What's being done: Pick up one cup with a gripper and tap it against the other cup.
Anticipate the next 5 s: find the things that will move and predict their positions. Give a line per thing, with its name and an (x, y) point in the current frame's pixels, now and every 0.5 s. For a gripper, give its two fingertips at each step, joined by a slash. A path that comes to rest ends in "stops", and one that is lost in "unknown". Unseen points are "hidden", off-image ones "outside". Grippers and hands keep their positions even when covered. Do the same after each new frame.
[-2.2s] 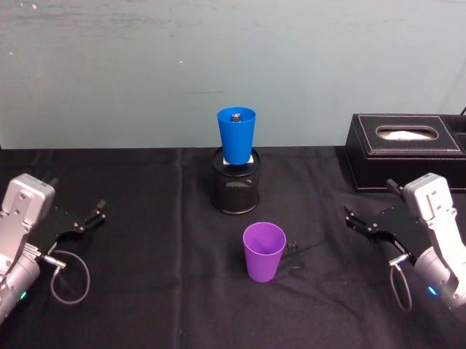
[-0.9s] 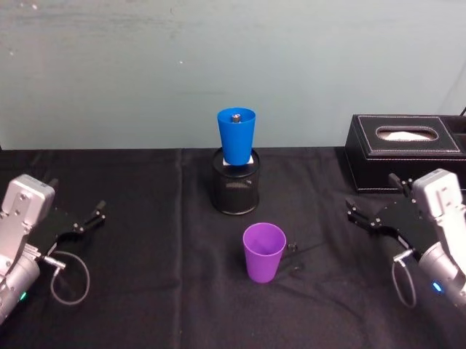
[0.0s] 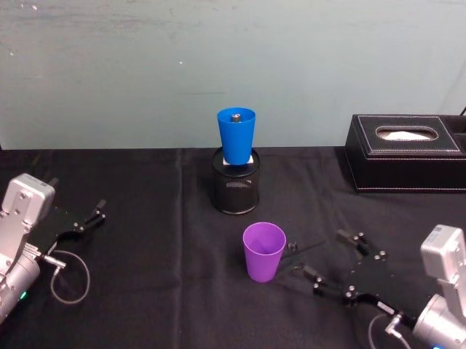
purple plastic cup: (264, 252) (264, 252) (264, 252) (264, 251) (264, 251) (263, 252) (262, 252) (260, 247) (254, 220) (250, 197) (249, 192)
robot's right gripper: (306, 271)/(337, 236) (275, 272)/(305, 239) (256, 266)/(287, 234) (249, 257)/(281, 228) (244, 250)/(276, 221) (238, 253)/(269, 225) (237, 254)/(269, 226) (240, 249)/(264, 227) (230, 216)/(254, 194) (225, 187)/(250, 166) (225, 187)/(250, 166)

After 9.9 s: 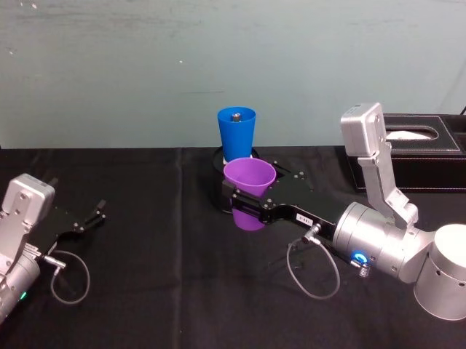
purple plastic cup: (250, 193) (250, 193) (250, 193) (250, 192) (250, 188) (247, 167) (246, 152) (244, 144) (244, 139) (245, 134) (245, 129)
robot's right gripper: (225, 187)/(251, 166) (225, 187)/(251, 166) (225, 187)/(251, 166) (225, 187)/(251, 166) (225, 185)/(251, 166) (225, 155)/(252, 143) (223, 140)/(251, 129) (221, 133)/(249, 122) (222, 128)/(250, 116) (224, 123)/(252, 111) (224, 119)/(252, 107)

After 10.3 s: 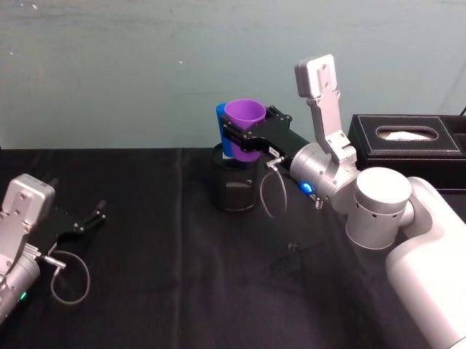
purple plastic cup: (245, 129) (245, 129) (245, 129) (245, 129) (245, 129) (245, 129) (245, 129) (245, 129) (245, 129) (246, 133) (254, 160)
robot's right gripper: (223, 119)/(252, 107) (223, 119)/(252, 107) (223, 119)/(252, 107) (223, 119)/(252, 107) (223, 119)/(252, 107) (223, 119)/(252, 107) (223, 119)/(252, 107) (223, 119)/(252, 107) (223, 119)/(252, 107) (224, 124)/(253, 111) (231, 152)/(260, 137)

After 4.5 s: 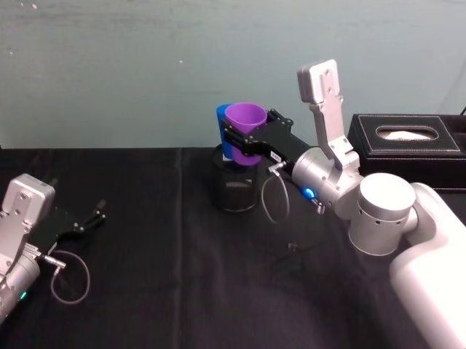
purple plastic cup: (246, 133) (254, 160) (256, 208) (255, 232) (255, 247) stops
robot's right gripper: (224, 124)/(253, 111) (231, 152)/(260, 137) (233, 202)/(261, 184) (233, 237)/(259, 219) (233, 242)/(259, 224) (233, 241)/(259, 223) (229, 245)/(264, 221) (233, 219)/(270, 196) (289, 177)/(333, 167) (317, 188)/(361, 184) (316, 188)/(360, 184)

